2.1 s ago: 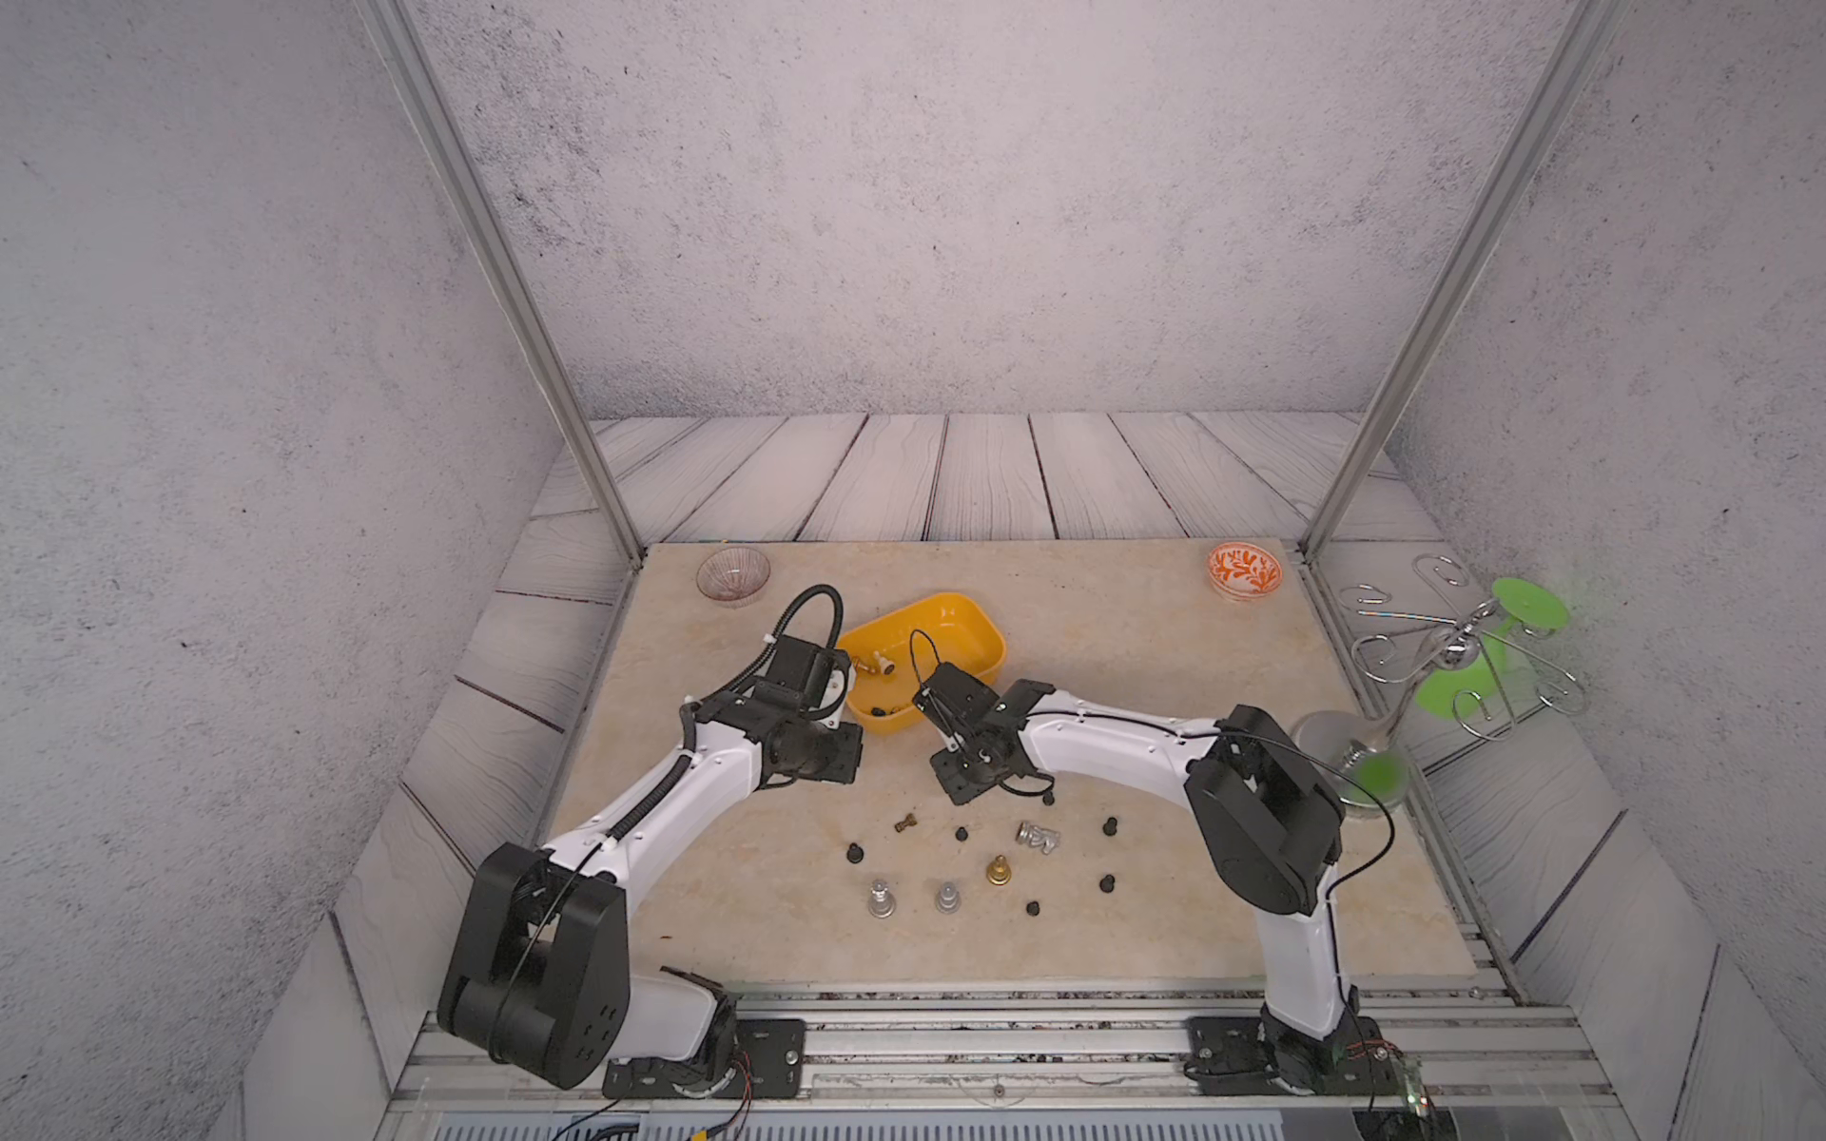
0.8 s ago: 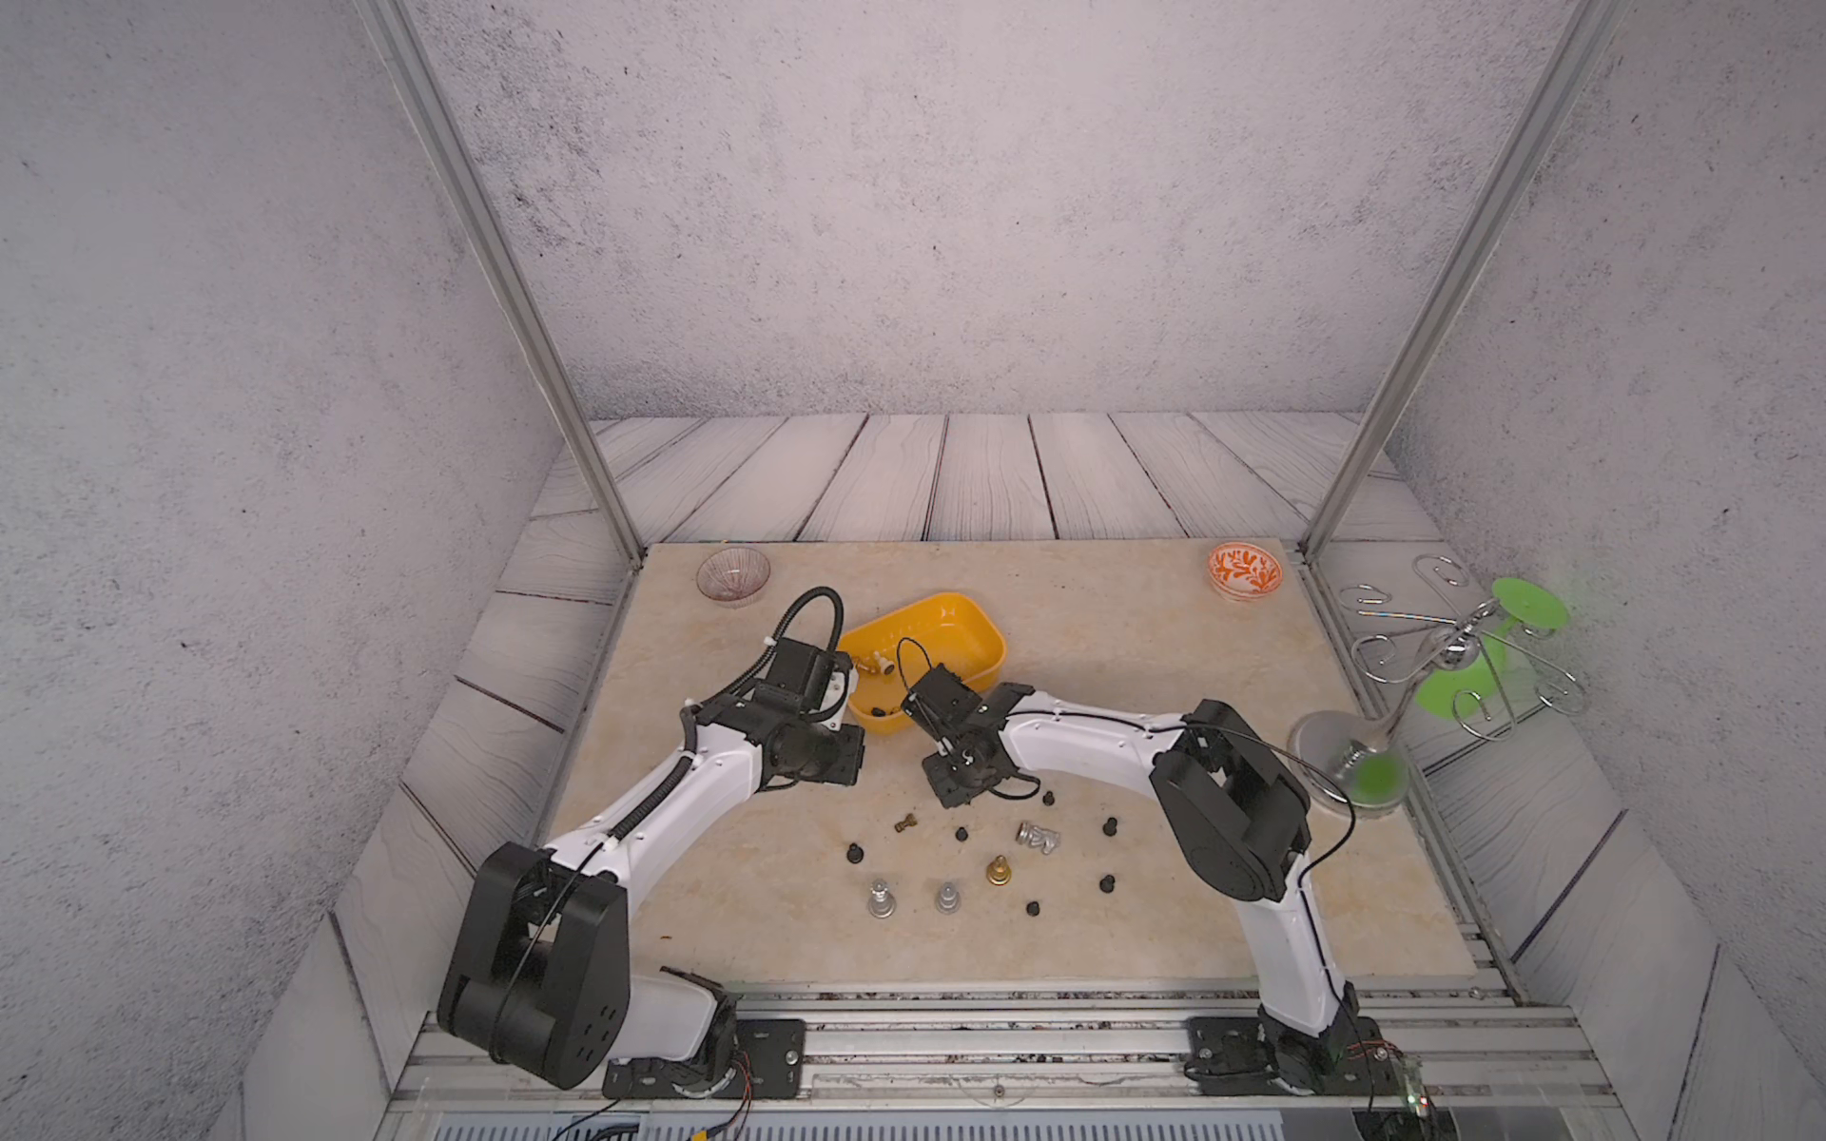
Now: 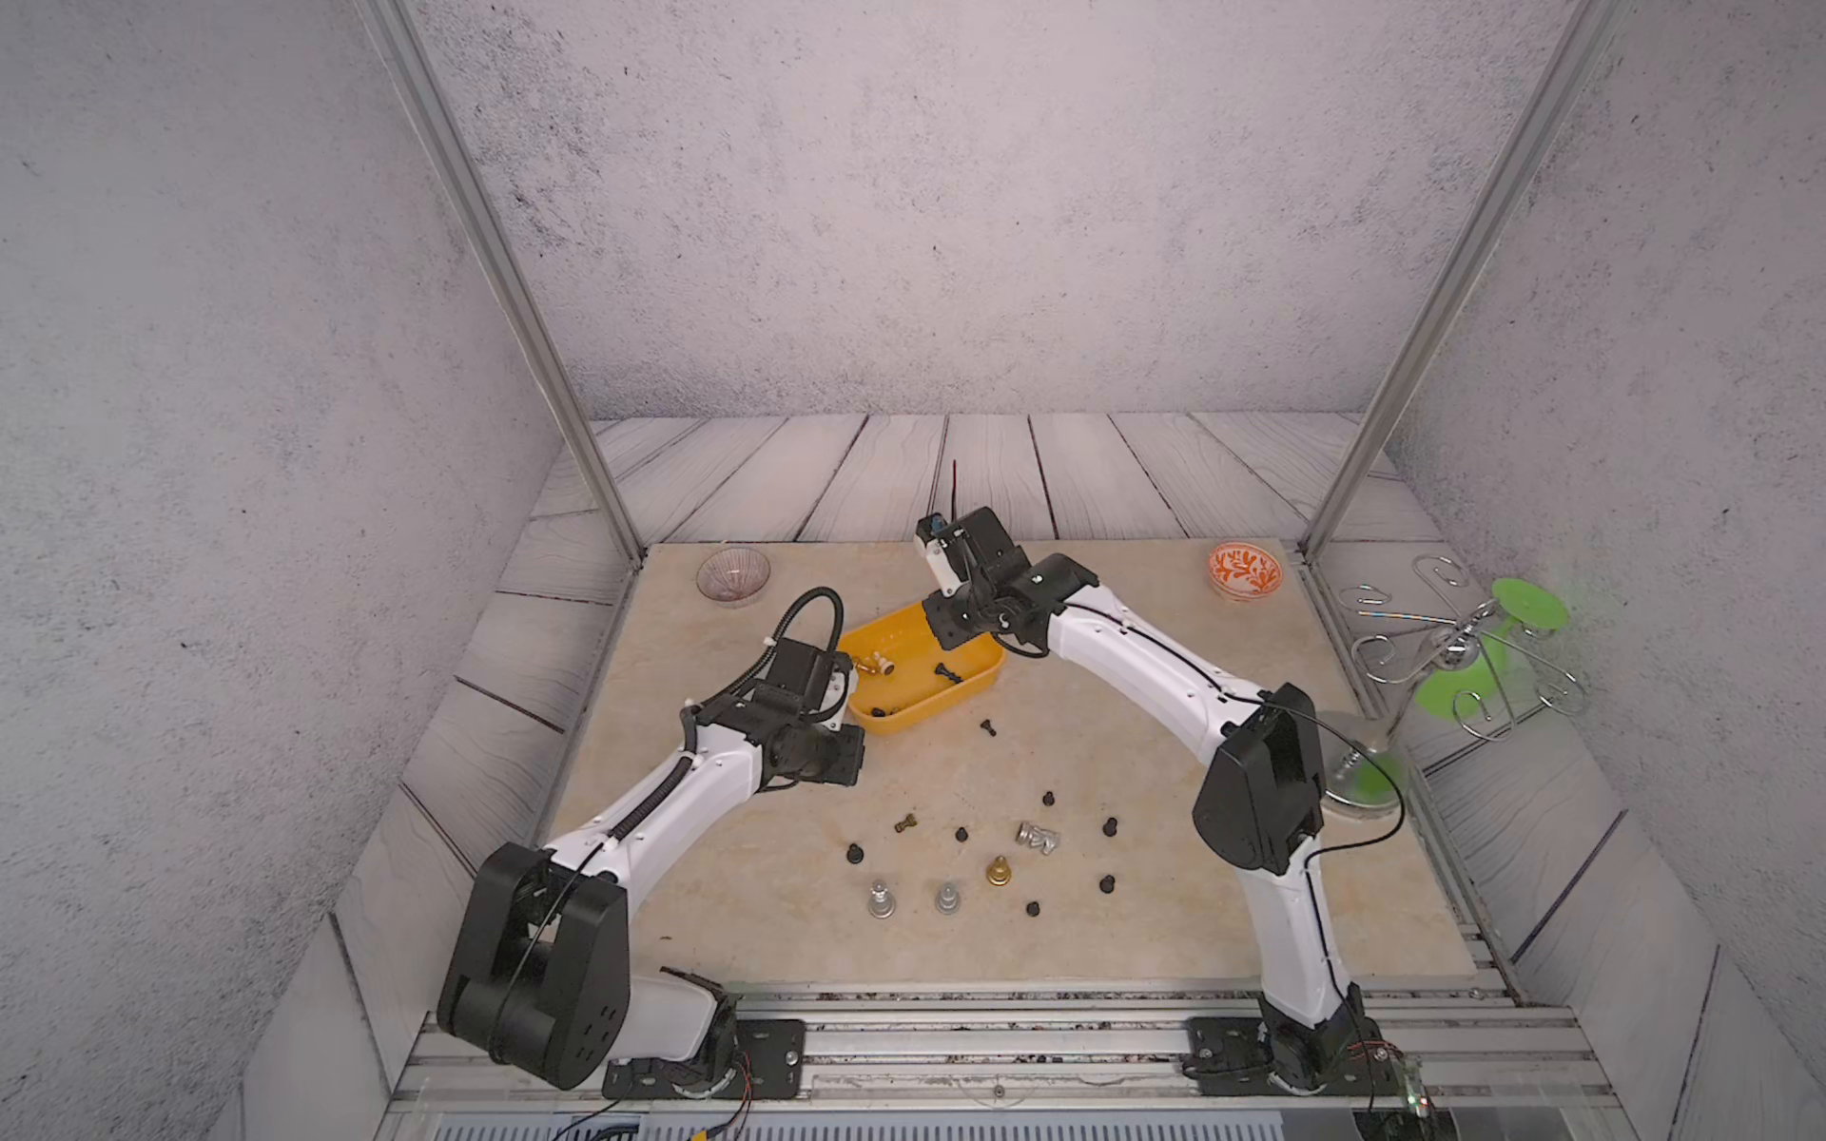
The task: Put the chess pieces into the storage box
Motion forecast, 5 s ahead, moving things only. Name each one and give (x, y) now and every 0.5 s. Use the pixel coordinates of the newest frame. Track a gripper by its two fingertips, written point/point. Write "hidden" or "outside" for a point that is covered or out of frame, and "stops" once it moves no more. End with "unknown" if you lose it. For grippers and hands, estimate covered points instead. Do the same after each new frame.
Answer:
robot's right gripper: (932, 616)/(945, 609) (909, 644)/(922, 637) (905, 652)/(918, 645) (907, 653)/(919, 646) (917, 637)/(931, 630) (975, 658)/(989, 650) (1050, 765)/(1067, 756) (1043, 780)/(1060, 774) (1040, 792)/(1055, 786) stops

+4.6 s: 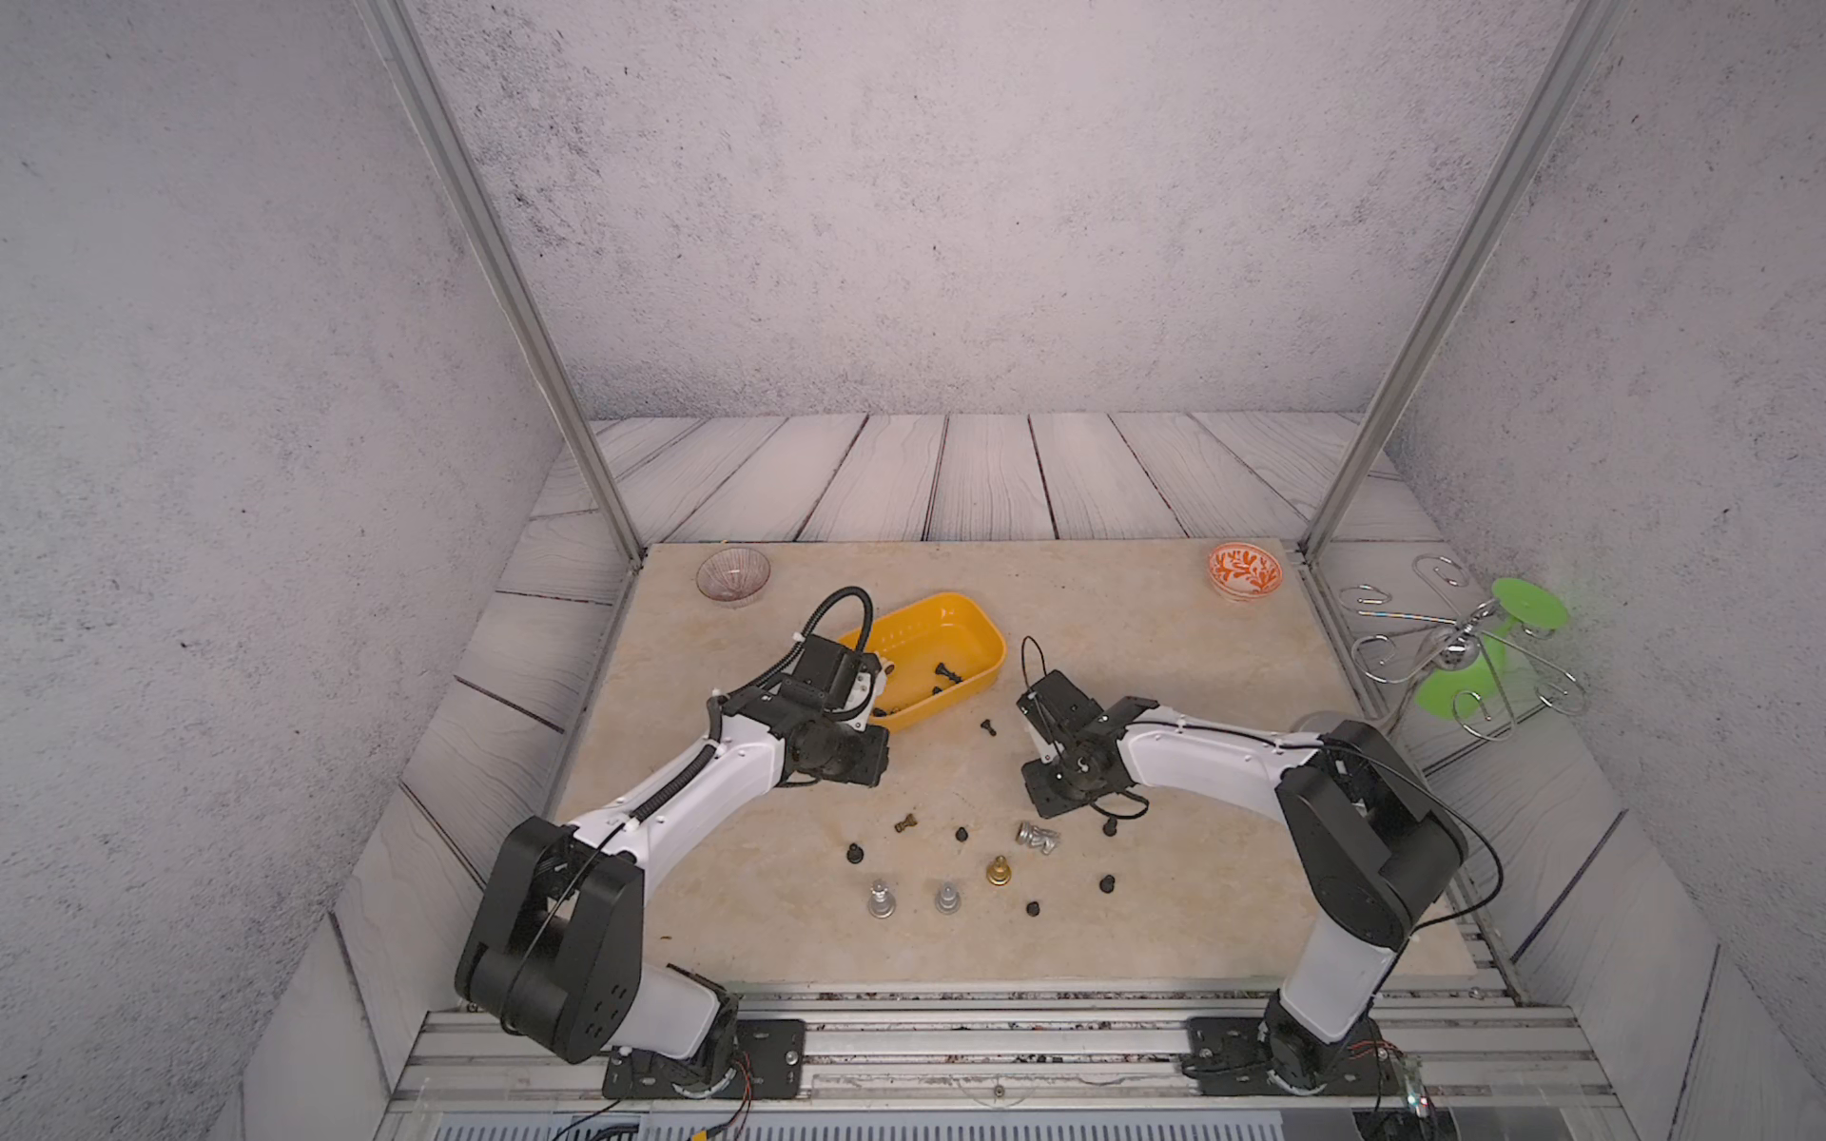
robot's left gripper: (868, 762)/(886, 764) (868, 761)/(886, 763) (867, 759)/(885, 762) (866, 757)/(883, 760) (864, 762)/(881, 765) (864, 762)/(881, 765) (863, 763)/(881, 766) (860, 772)/(878, 776) (848, 794)/(868, 798) (839, 825)/(860, 829) (840, 844)/(861, 846)
robot's right gripper: (1045, 797)/(1053, 794) (1036, 774)/(1043, 772) (1003, 696)/(1010, 693) (947, 636)/(954, 633) (923, 638)/(929, 635) (920, 648)/(927, 645) (918, 651)/(927, 646) (932, 674)/(942, 669) (991, 660)/(1002, 656) (1056, 711)/(1067, 708) (1071, 727)/(1082, 724)

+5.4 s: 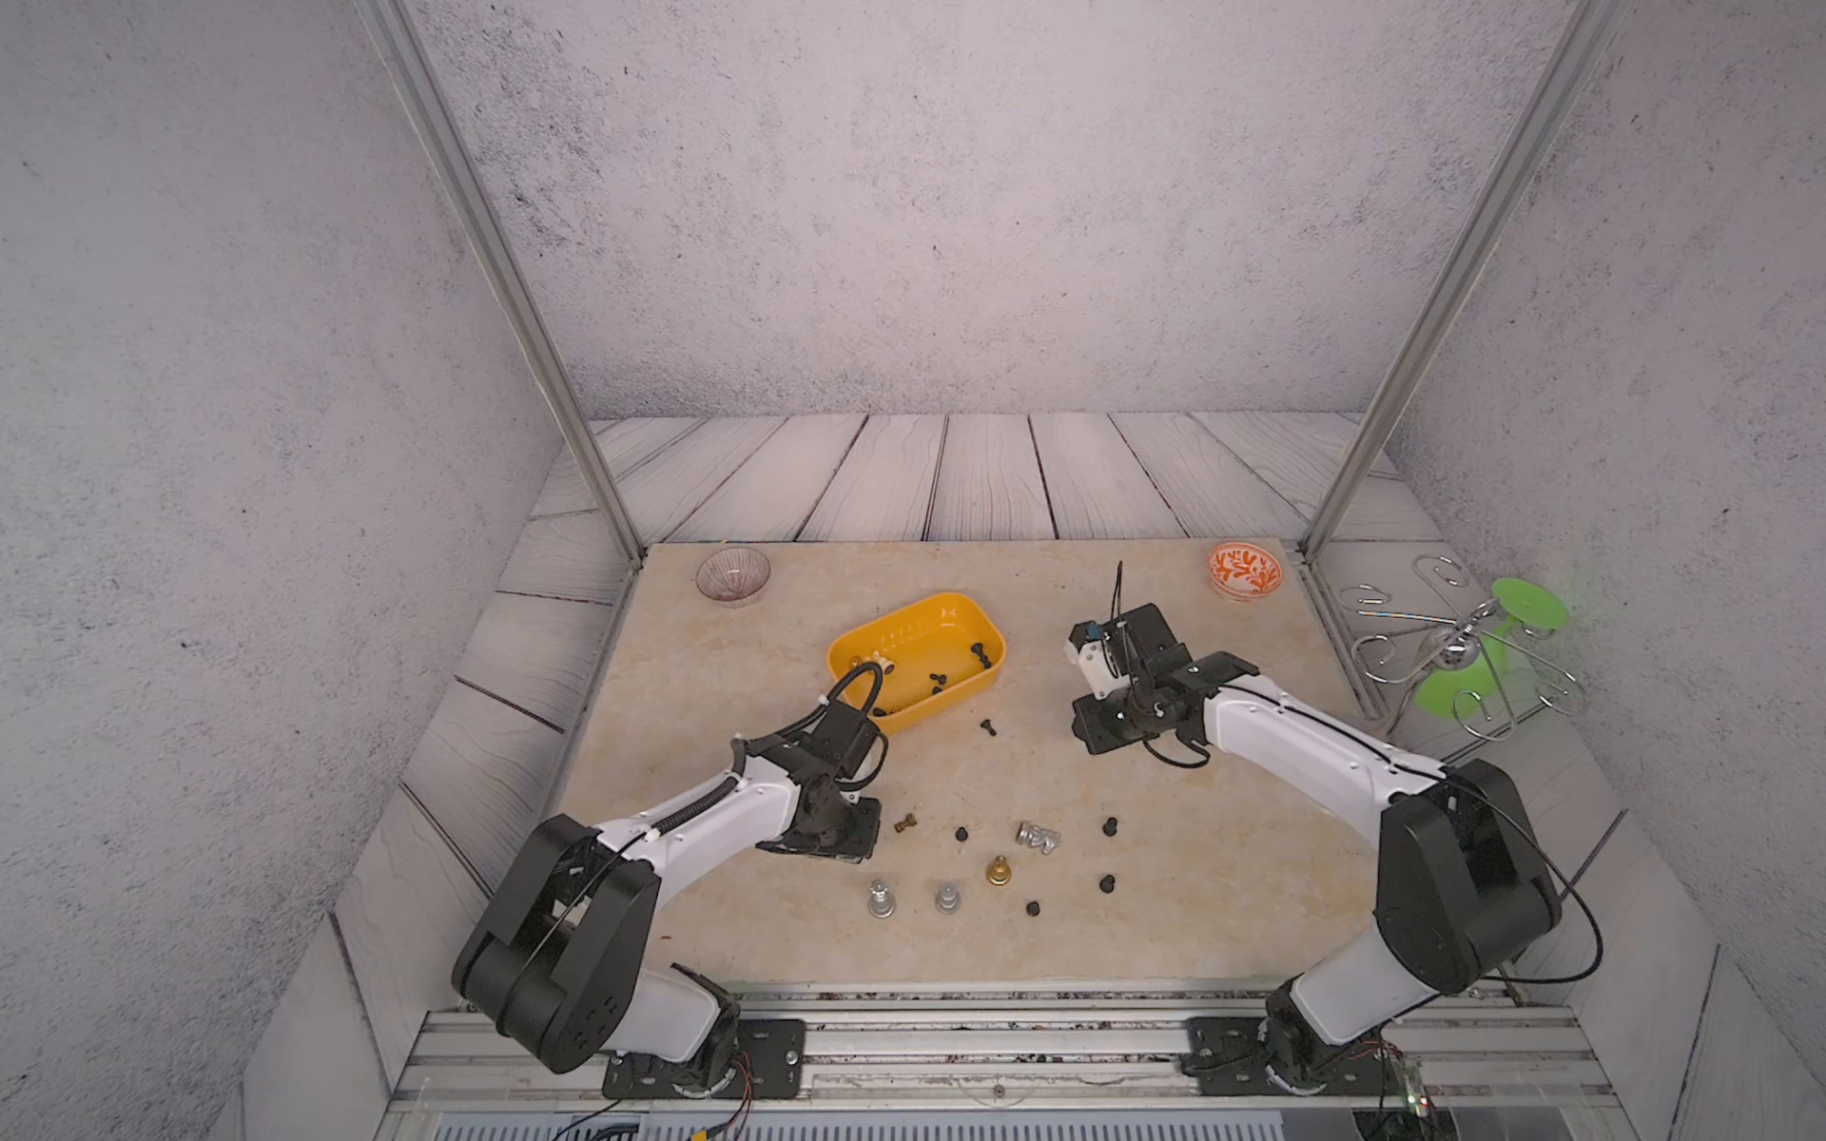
black chess piece: (853, 853) (853, 853) hidden hidden hidden hidden (902, 653) stops
robot's left gripper: (845, 846)/(862, 848) (848, 847)/(857, 848) (872, 748)/(881, 750) (891, 665)/(899, 667) (904, 640)/(912, 642) (896, 646)/(910, 649) (895, 631)/(912, 635) (890, 609)/(909, 613) (881, 657)/(902, 660) (872, 702)/(892, 704) (871, 726)/(890, 727)
robot's right gripper: (1075, 730)/(1086, 727) (1076, 729)/(1087, 726) (1077, 729)/(1088, 726) (1082, 725)/(1093, 721) (1086, 727)/(1098, 724) (1092, 735)/(1104, 732) (1095, 744)/(1108, 741) (1106, 769)/(1122, 766) (1114, 807)/(1134, 805) (1101, 821)/(1121, 817) (1101, 821)/(1119, 818)

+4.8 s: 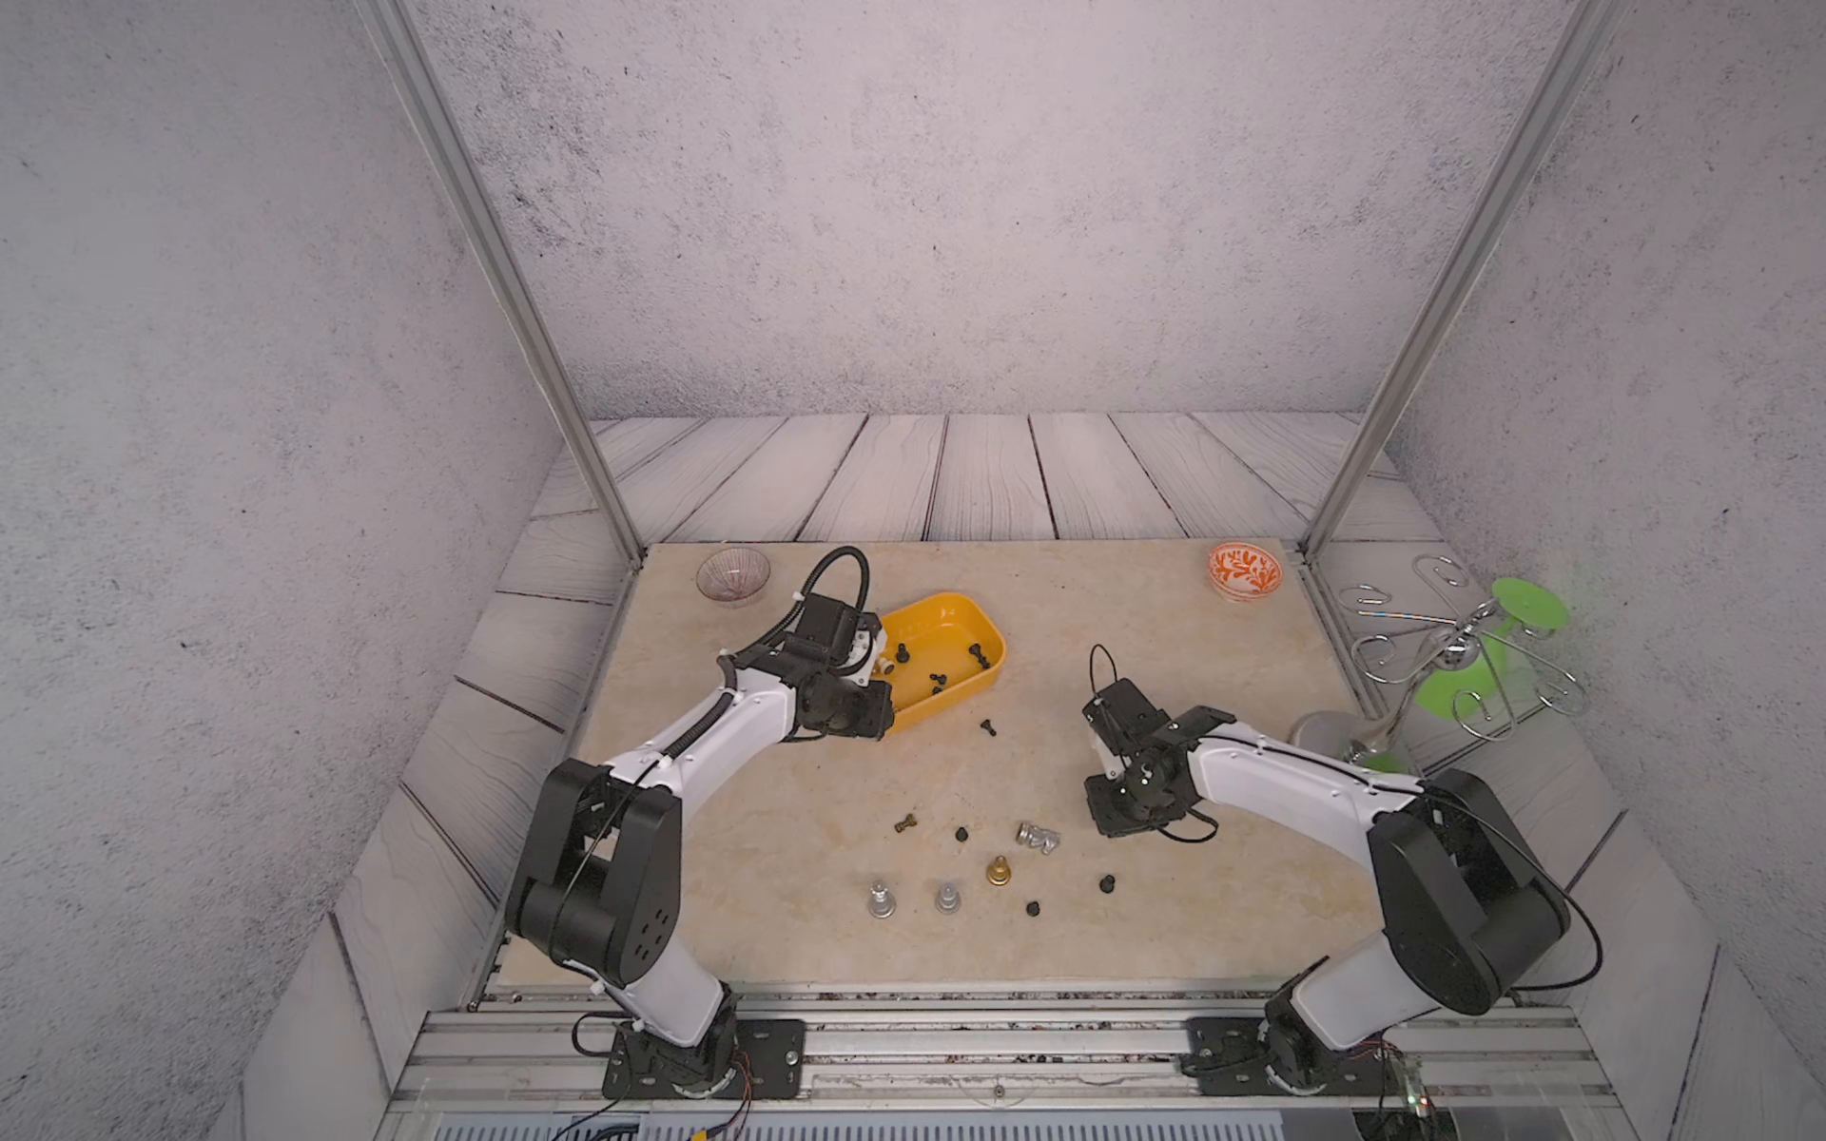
robot's left gripper: (871, 718)/(891, 720) (871, 723)/(890, 724) (870, 724)/(890, 726) (866, 719)/(886, 721) (858, 727)/(879, 729) (855, 737)/(876, 739) (854, 747)/(874, 749) stops
robot's right gripper: (1102, 823)/(1122, 820) (1101, 824)/(1116, 821) (1104, 824)/(1112, 822) (1066, 743)/(1074, 741) (1008, 661)/(1016, 659) (963, 631)/(971, 629) (926, 623)/(933, 621) (913, 627)/(921, 625) (911, 632)/(920, 630) (910, 632)/(921, 630) (932, 631)/(944, 627)

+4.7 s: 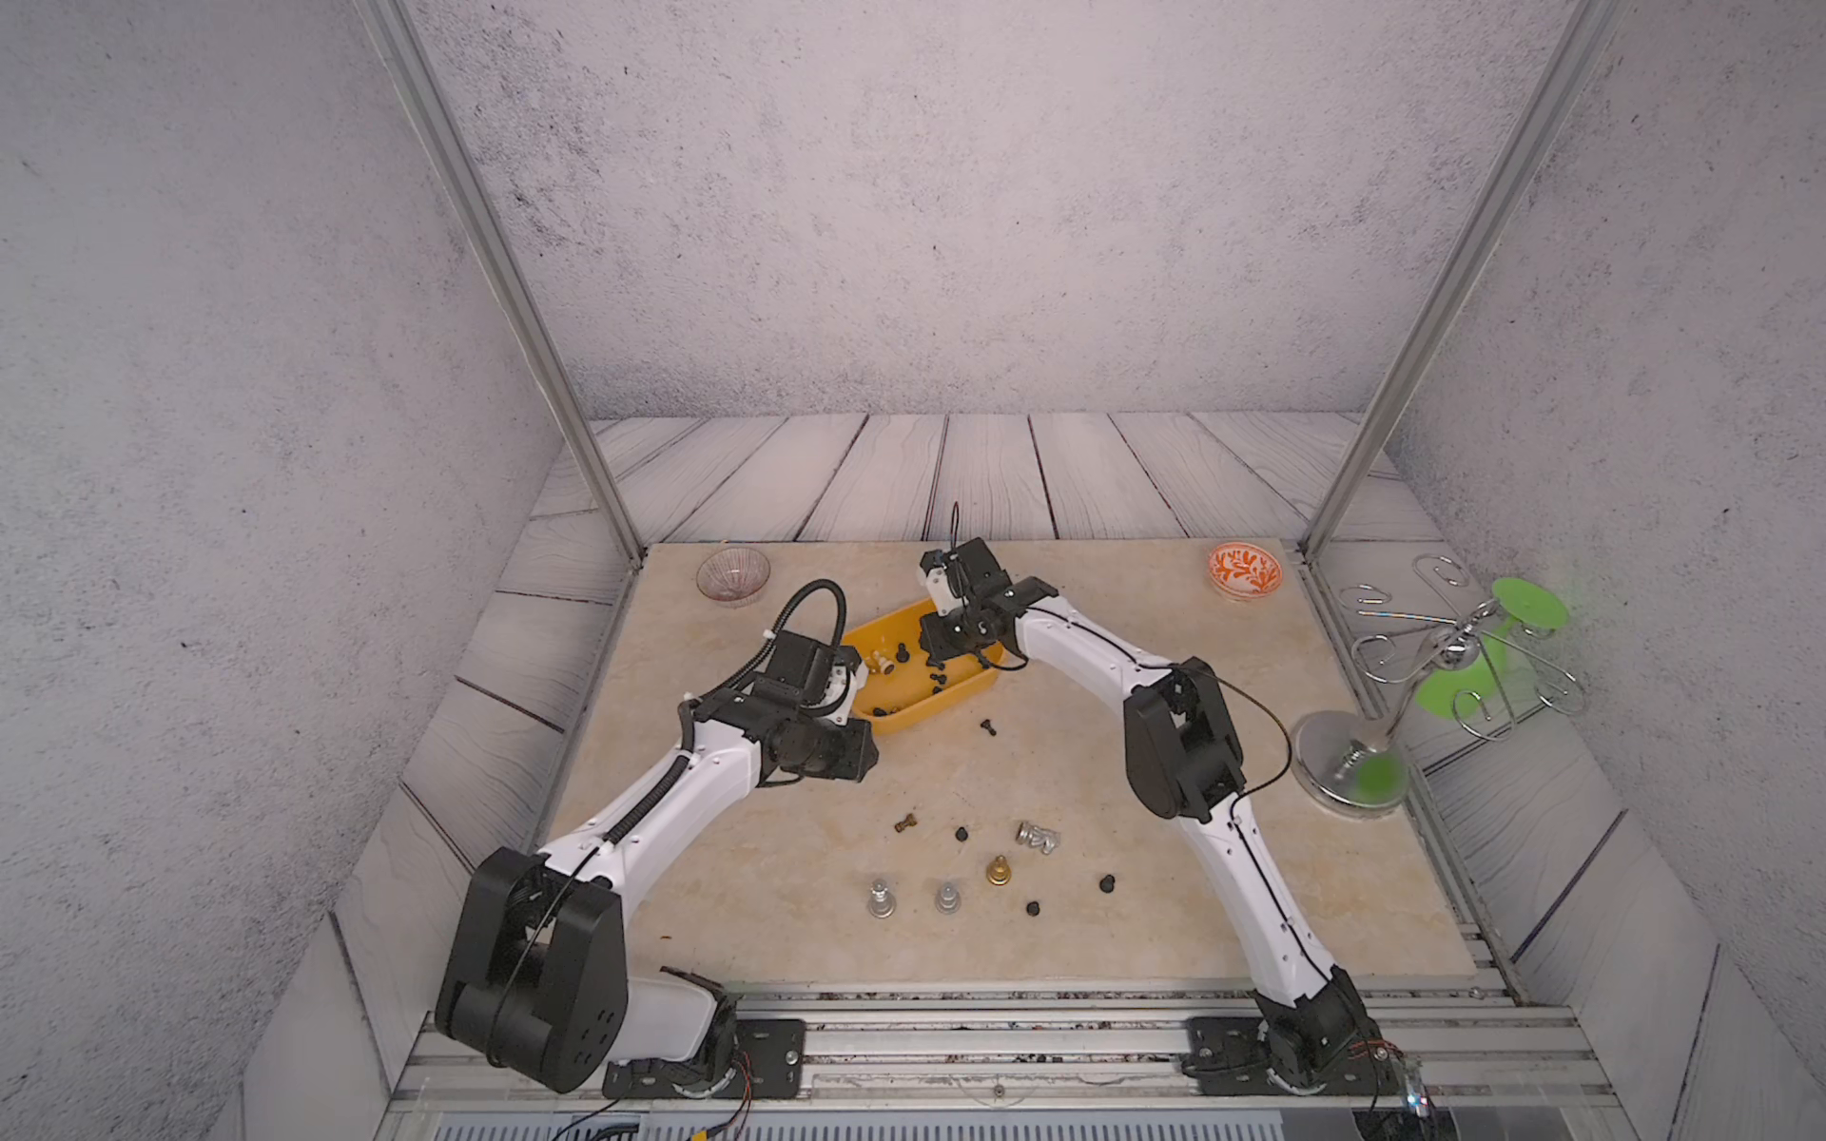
robot's left gripper: (855, 756)/(875, 758) (857, 760)/(877, 763) (874, 777)/(894, 782) (888, 800)/(908, 807) (904, 821)/(923, 831) (936, 814)/(955, 825) (949, 820)/(967, 831) (954, 828)/(969, 838) stops
robot's right gripper: (917, 643)/(929, 640) (946, 616)/(958, 612) (998, 688)/(1011, 682) (1054, 738)/(1068, 733) (1072, 758)/(1086, 754) (1076, 756)/(1090, 752) (1083, 753)/(1098, 751) stops

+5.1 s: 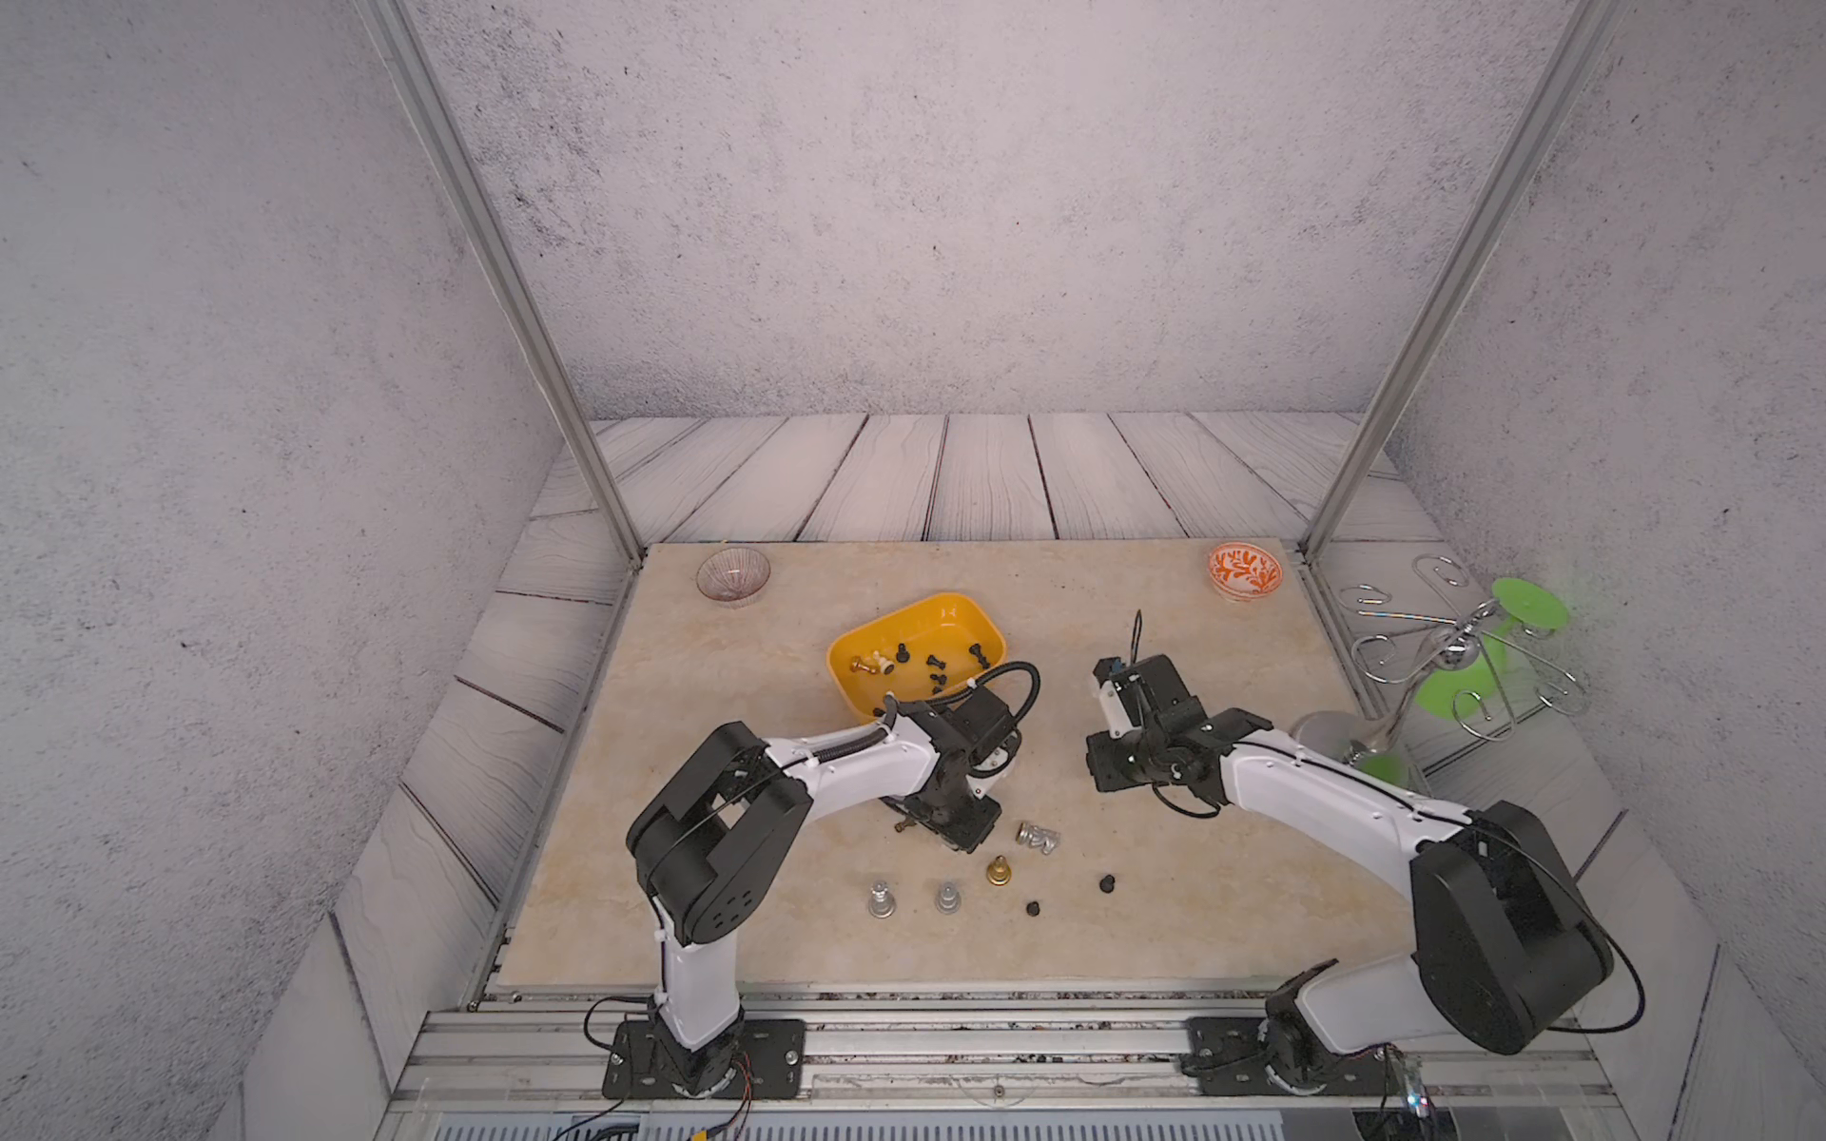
robot's left gripper: (963, 838)/(970, 842) (968, 802)/(973, 806) (949, 648)/(955, 651) (929, 628)/(934, 630) (920, 621)/(925, 623) (918, 621)/(926, 626) (917, 621)/(927, 626) (916, 609)/(928, 614) (901, 643)/(914, 647) (872, 691)/(885, 694) (862, 713)/(876, 715)
robot's right gripper: (1091, 761)/(1105, 759) (1095, 754)/(1109, 752) (1104, 767)/(1119, 765) (1110, 772)/(1124, 770) (1115, 776)/(1130, 774) (1116, 778)/(1131, 776) (1117, 777)/(1132, 776) (1117, 779)/(1133, 777) (1093, 795)/(1109, 791) (1018, 834)/(1035, 821) (989, 861)/(1007, 843)

